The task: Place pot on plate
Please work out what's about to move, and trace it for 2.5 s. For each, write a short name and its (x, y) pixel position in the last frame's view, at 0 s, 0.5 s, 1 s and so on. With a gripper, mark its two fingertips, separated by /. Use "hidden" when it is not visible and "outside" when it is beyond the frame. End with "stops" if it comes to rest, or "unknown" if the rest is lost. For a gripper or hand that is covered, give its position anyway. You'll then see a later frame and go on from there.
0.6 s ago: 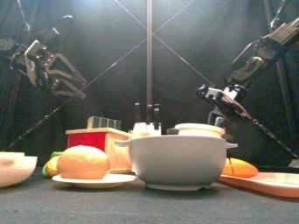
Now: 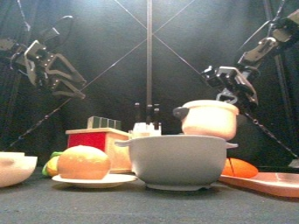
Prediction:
pale pink pot with dark handles: (209, 120) (254, 112) (283, 135) (292, 150) (293, 160) (293, 159)
right gripper: (224, 111)/(226, 109) (272, 100)/(271, 102) (292, 125)/(290, 127) (297, 139)/(291, 139) (297, 147)/(282, 145) (297, 146)/(282, 144)

